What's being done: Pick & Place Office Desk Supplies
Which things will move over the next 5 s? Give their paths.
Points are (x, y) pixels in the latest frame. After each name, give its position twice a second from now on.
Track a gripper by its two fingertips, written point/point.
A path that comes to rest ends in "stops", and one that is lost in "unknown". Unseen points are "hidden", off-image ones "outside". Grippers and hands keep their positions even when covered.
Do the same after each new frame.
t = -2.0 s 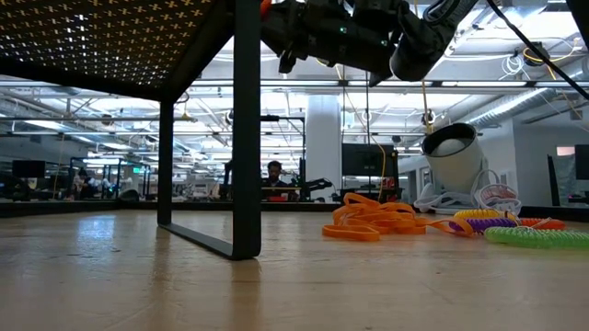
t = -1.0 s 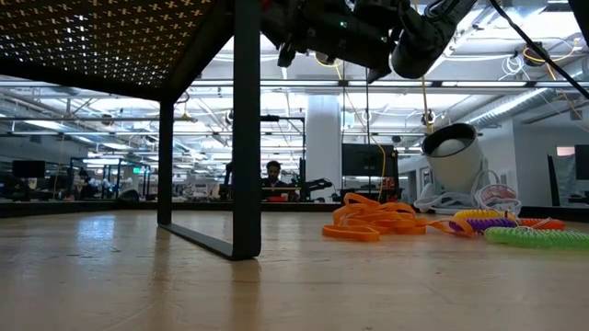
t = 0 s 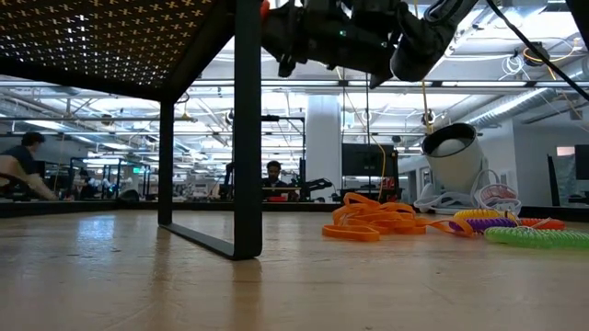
robot's left gripper: outside (260, 9)/outside (258, 12)/(257, 5) outside outside outside outside outside outside outside (202, 25)/(193, 7)
robot's right gripper: (238, 20)/(238, 21) (239, 14)/(239, 15) (239, 14)/(239, 14) (239, 17)/(239, 19) (254, 13)/(252, 41) outside/(292, 22) outside/(301, 29) outside/(300, 28) (386, 3)/(371, 47) (531, 177)/(529, 186) (548, 229)/(555, 225)

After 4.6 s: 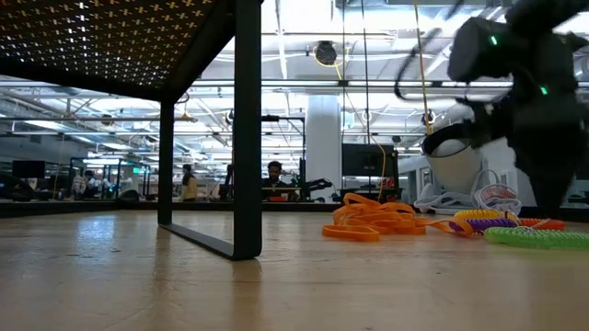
red-orange coil keychain: (538, 224) (525, 224) (439, 215) (430, 219) (428, 218) (421, 214) (379, 140) (357, 71) (326, 51) (296, 29) (289, 22)
robot's left gripper: outside (202, 27)/(194, 9) (202, 38)/(195, 20) (201, 39)/(195, 22) (201, 39)/(195, 22) (201, 39)/(195, 22) (217, 51)/(213, 34) (257, 33)/(256, 11) (279, 26)/(277, 3) (279, 29)/(278, 7) (280, 21)/outside
robot's right gripper: (551, 203)/(550, 206) (539, 228)/(548, 224) (441, 199)/(450, 197) (446, 219)/(446, 212) (443, 220)/(448, 217) (440, 215)/(441, 215) (380, 143)/(380, 143) (364, 78)/(364, 78) (326, 57)/(327, 57) (295, 39)/(295, 40) (289, 28)/(290, 28)

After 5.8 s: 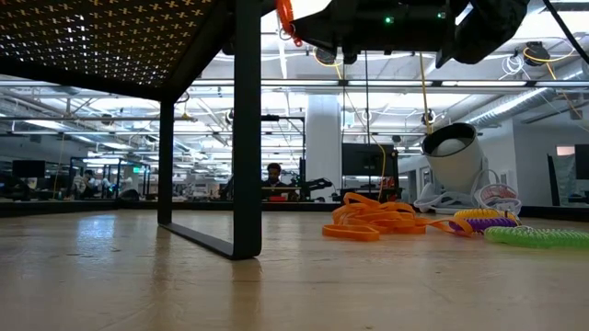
red-orange coil keychain: (287, 17) (287, 19) (285, 24) (283, 29) hidden hidden hidden hidden hidden hidden hidden
yellow tray: (97, 23) (97, 23) (97, 23) (97, 23) (97, 23) (97, 23) (97, 23) (97, 23) (103, 23) (109, 23) (109, 23)
robot's left gripper: (281, 8)/outside (290, 23)/outside (288, 10)/(288, 8) (271, 13)/(271, 12) outside outside outside outside outside outside outside
robot's right gripper: (289, 29)/(289, 29) (289, 29)/(289, 29) (288, 33)/(289, 35) (334, 20)/(337, 32) (375, 6)/(375, 20) stops

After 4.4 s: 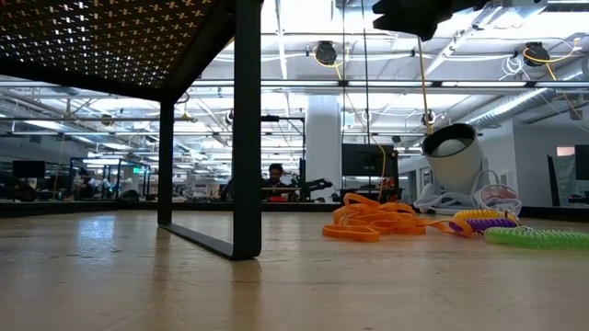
robot's left gripper: outside outside outside outside outside outside outside outside outside outside (55, 6)/outside

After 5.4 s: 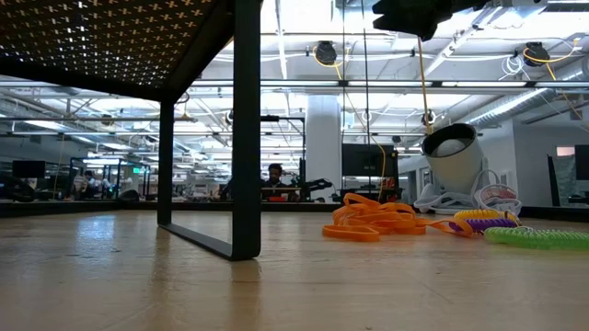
yellow coil keychain: (485, 218) (485, 218) (485, 218) (485, 218) (485, 218) (485, 218) (485, 218) (484, 218) (483, 217) (470, 214) (462, 213)
yellow tray: (109, 23) (117, 23) (123, 23) (126, 23) stops
robot's left gripper: outside (61, 43)/outside (50, 30)/outside outside outside outside (189, 40)/(183, 21) (196, 65)/(194, 46) (195, 70)/(196, 49) stops
robot's right gripper: (374, 9)/(374, 22) (374, 9)/(374, 22) (374, 9)/(374, 22) (374, 9)/(374, 22) (373, 4)/(373, 18) outside/(370, 8) (372, 26)/(370, 43) (476, 166)/(455, 167) (530, 229)/(499, 222) (504, 230)/(493, 228) (476, 213)/(476, 213)

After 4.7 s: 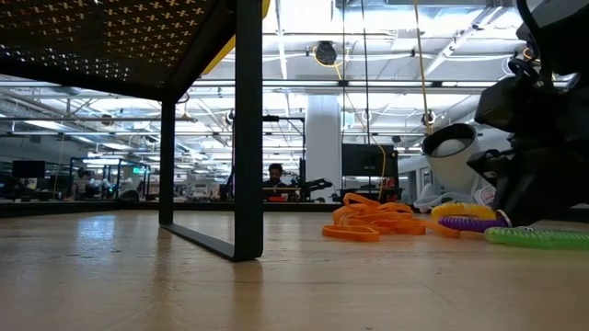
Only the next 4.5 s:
yellow coil keychain: (464, 212) (460, 213) (457, 214) (456, 214) (453, 214) (424, 157) (378, 63) (351, 6) hidden hidden
purple coil keychain: (473, 224) (473, 224) (473, 224) (473, 224) (463, 225) stops
robot's left gripper: (195, 72)/(197, 52) (195, 71)/(196, 51) (199, 80)/(200, 61) (200, 82)/(202, 63) (200, 82)/(202, 63) (201, 77)/(202, 56) (212, 17)/outside (268, 0)/outside outside outside
robot's right gripper: (494, 227)/(490, 226) (458, 183)/(456, 183) (478, 192)/(456, 190) (484, 207)/(466, 202) (485, 233)/(467, 227) (457, 183)/(455, 183) (380, 48)/(380, 49) outside outside outside

